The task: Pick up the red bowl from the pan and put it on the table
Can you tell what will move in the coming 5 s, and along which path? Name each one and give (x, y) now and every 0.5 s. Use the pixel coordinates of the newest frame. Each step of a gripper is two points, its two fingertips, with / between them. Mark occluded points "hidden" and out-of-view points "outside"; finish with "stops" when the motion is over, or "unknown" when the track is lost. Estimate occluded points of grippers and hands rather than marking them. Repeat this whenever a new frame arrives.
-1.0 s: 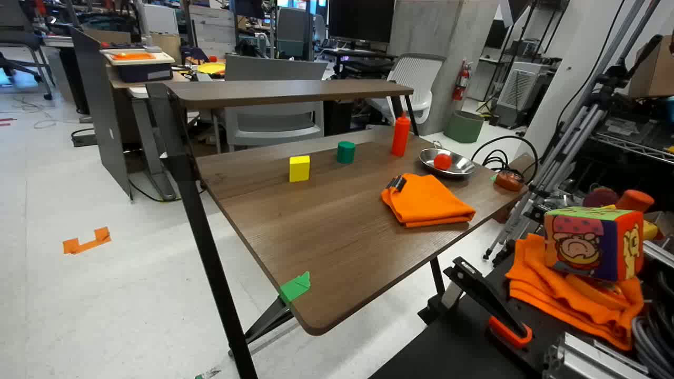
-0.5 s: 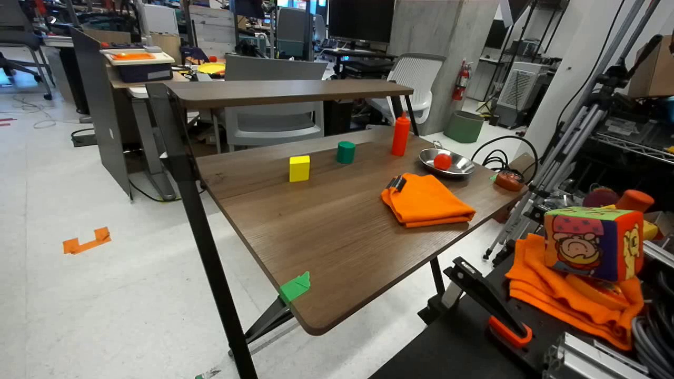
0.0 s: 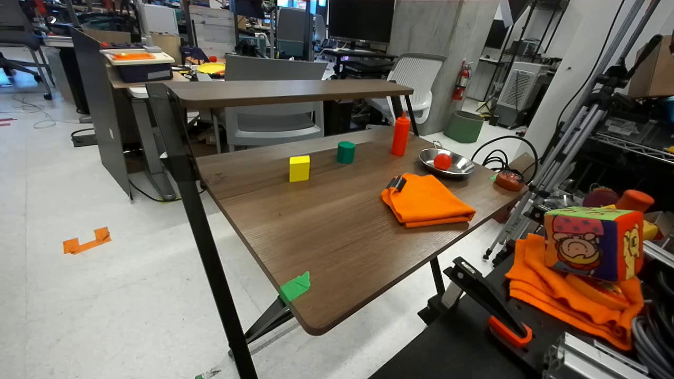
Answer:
gripper: outside outside outside (626, 11)/outside (551, 76)/(508, 58) (515, 115)/(475, 101) (488, 134)/(450, 123) (471, 148)/(435, 137) (465, 160)/(429, 151) (459, 169)/(433, 162) (451, 168)/(435, 164)

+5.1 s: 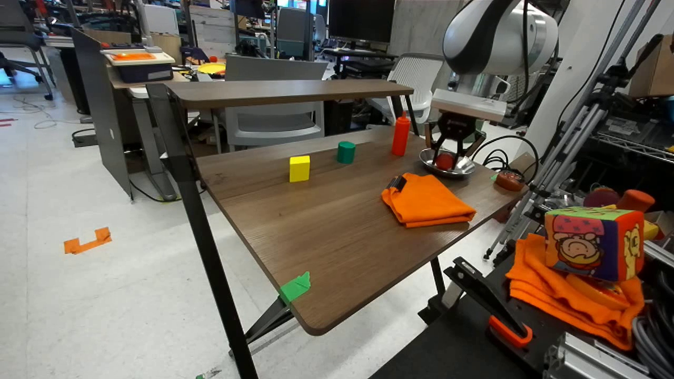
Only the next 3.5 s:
small red ball: (443, 161) (437, 130) (427, 105) (401, 121) (392, 151) (389, 155) (386, 158) (383, 161)
gripper: (451, 168)/(435, 164) (457, 145)/(439, 141) (433, 114)/(414, 108) (408, 130)/(389, 124) (400, 163)/(383, 158) (390, 168)/(372, 163) (412, 164)/(374, 157) (436, 107)/(392, 94)

